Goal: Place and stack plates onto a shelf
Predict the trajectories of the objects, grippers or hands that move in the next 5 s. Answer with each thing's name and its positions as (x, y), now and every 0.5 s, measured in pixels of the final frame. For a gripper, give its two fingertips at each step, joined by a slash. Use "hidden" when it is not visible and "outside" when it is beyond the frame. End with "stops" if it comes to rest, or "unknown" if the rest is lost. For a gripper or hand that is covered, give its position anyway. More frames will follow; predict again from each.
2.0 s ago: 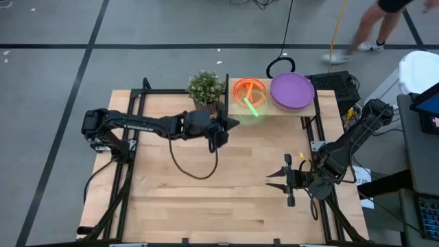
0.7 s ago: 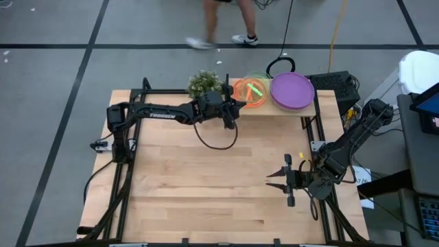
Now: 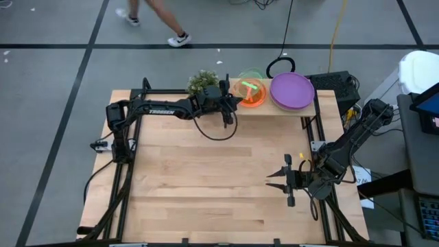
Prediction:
translucent green plate: (250, 84) (249, 87) (249, 92) stops
robot's left gripper: (242, 99)/(242, 99) (241, 100)/(241, 101) (241, 100)/(241, 102) (242, 106)/(242, 108) (229, 115)/(230, 117) (228, 126)/(228, 128) (235, 115)/(235, 116) (238, 109)/(238, 111) (240, 106)/(240, 107) (228, 118)/(228, 118) (205, 147)/(205, 147)
robot's right gripper: (266, 184)/(266, 178) (266, 184)/(266, 178) (266, 184)/(266, 178) (267, 184)/(266, 178) (266, 179)/(266, 173) (259, 146)/(260, 143) (256, 120)/(256, 120) (252, 121)/(252, 121) (257, 120)/(257, 120) (259, 131)/(259, 131) (260, 151)/(260, 151)

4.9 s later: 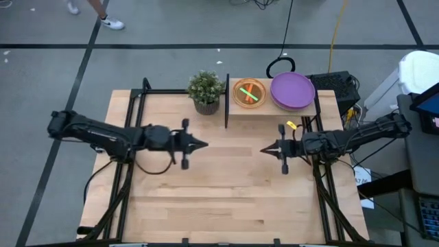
robot's left gripper: (210, 144)/(210, 144) (192, 149)/(192, 149) (187, 152)/(187, 152) (182, 151)/(182, 151) (180, 149)/(180, 149) (179, 148)/(179, 148) (179, 148)/(179, 148) (179, 148)/(179, 148) (178, 147)/(178, 147) (176, 149)/(176, 149) (172, 149)/(172, 149)
robot's right gripper: (260, 150)/(260, 150) (262, 154)/(262, 154) (265, 156)/(265, 156) (266, 156)/(266, 156) (269, 155)/(269, 155) (274, 155)/(274, 155) (276, 156)/(276, 156) (275, 153)/(275, 153) stops

